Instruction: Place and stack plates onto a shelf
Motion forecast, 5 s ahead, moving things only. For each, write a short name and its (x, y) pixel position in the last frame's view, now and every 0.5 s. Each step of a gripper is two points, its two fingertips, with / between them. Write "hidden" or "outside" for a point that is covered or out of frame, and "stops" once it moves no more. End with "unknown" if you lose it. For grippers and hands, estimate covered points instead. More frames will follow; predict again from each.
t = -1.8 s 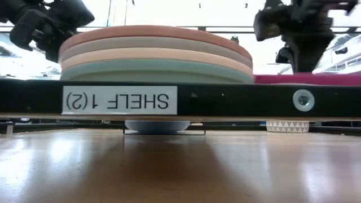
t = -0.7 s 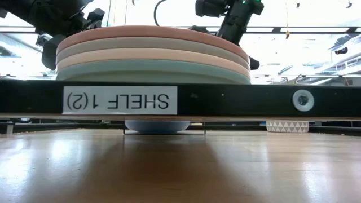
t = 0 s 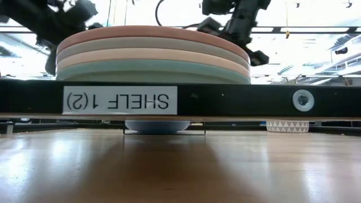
blue plate: (157, 123) (157, 123) (157, 123) (157, 123) (157, 123) (157, 123) (157, 123) (158, 122) (149, 114) (143, 107) hidden
stack of pastel plates: (153, 59) (153, 59) (153, 59) (153, 59) (153, 59) (157, 59) (158, 59) stops
robot's left gripper: (118, 66)/(115, 70) (115, 91)/(114, 95) (119, 98)/(117, 102) (128, 104)/(125, 109) (131, 101)/(129, 106) (134, 96)/(133, 100) (127, 106)/(125, 109) (129, 121)/(125, 125) (126, 129)/(126, 129) (127, 120)/(127, 120) (127, 85)/(127, 85)
robot's right gripper: (218, 75)/(225, 79) (248, 94)/(249, 94) (229, 90)/(229, 90) (235, 92)/(235, 92) (243, 98)/(243, 98) (242, 96)/(242, 97) (243, 99)/(243, 99) (243, 98)/(243, 99) (243, 98)/(243, 99) (248, 105)/(248, 105) (247, 104)/(248, 104)

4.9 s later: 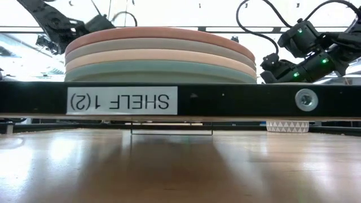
blue plate: hidden hidden (158, 1) (160, 11) (166, 29) hidden hidden hidden hidden hidden hidden
robot's left gripper: (127, 97)/(127, 97) (141, 42)/(141, 42) (153, 3)/(153, 3) (136, 22)/(136, 22) (130, 67)/(130, 67) (131, 83)/(131, 83) (137, 66)/(130, 74) (132, 64)/(125, 69) (117, 66)/(114, 68) (113, 91)/(111, 93) (122, 101)/(120, 104)
robot's right gripper: (248, 105)/(248, 105) (247, 103)/(247, 104) (244, 101)/(244, 102) (243, 98)/(243, 99) (243, 98)/(243, 98) (243, 97)/(243, 97) (243, 97)/(243, 97) (242, 95)/(242, 95) (234, 82)/(234, 82) (226, 94)/(226, 94) (234, 91)/(234, 92)

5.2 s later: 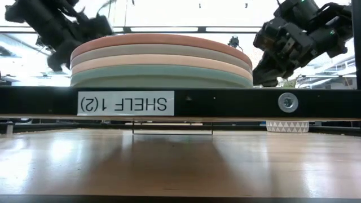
robot's left gripper: (117, 90)/(114, 92) (110, 77)/(107, 77) (103, 60)/(100, 58) (96, 44)/(89, 40) (92, 31)/(85, 27) stops
robot's right gripper: (241, 83)/(241, 84) (245, 56)/(245, 57) (257, 52)/(256, 53) (273, 37)/(273, 38) (272, 32)/(271, 32) (269, 54)/(269, 55) stops

